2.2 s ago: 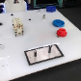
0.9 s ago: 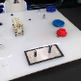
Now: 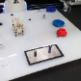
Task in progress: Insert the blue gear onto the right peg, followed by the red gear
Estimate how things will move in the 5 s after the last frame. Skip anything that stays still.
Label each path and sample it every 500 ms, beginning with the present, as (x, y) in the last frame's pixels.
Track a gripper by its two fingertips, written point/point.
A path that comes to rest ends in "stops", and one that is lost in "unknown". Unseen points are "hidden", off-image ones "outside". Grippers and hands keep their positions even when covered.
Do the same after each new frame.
blue gear: (59, 23) (59, 23) (59, 23) (59, 23) (59, 23) (59, 23) (60, 22) (62, 18) (61, 18) (60, 20) (59, 25)
gripper: (61, 16)/(79, 12) (54, 26)/(71, 22) (49, 22)/(67, 18) (44, 26)/(62, 22) (46, 28)/(63, 24) (47, 28)/(62, 24) (50, 26)/(61, 23) (48, 22)/(61, 19) (45, 22)/(60, 19) (43, 25)/(59, 21) (39, 34)/(57, 29)

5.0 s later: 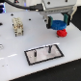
blue gear: (59, 25) (58, 34) (53, 44) (52, 47) (51, 50) (51, 52) (50, 51) stops
gripper: (39, 34)/(57, 29) (37, 47)/(56, 42) (33, 56)/(52, 51) (32, 59)/(50, 54) (33, 63)/(50, 58) (33, 65)/(50, 60) (32, 60)/(55, 54) (31, 48)/(57, 41) (39, 38)/(62, 32) (47, 33)/(67, 27) (49, 36)/(68, 31)

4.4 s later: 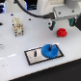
red gear: (62, 33) (62, 33) (62, 33) (62, 33) (63, 32) (67, 28) (67, 24) (64, 26) (60, 32) (57, 41) (54, 45)
gripper: (46, 33)/(66, 28) (49, 35)/(69, 30) (48, 40)/(67, 35) (48, 40)/(67, 35) (54, 39)/(63, 36) (56, 34)/(66, 31) (54, 31)/(65, 28) (47, 33)/(60, 30) (43, 43)/(56, 39) (40, 55)/(53, 52) (36, 59)/(49, 56)

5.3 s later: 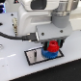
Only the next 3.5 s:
red gear: (53, 46) (53, 44) (53, 44) (52, 45) (52, 45) (52, 45) (51, 47) (51, 49)
gripper: (36, 59)/(49, 56) (36, 56)/(49, 53) (36, 57)/(49, 54) (36, 58)/(49, 54) (36, 56)/(49, 53) (35, 57)/(48, 54) (35, 58)/(48, 55) (35, 61)/(48, 58)

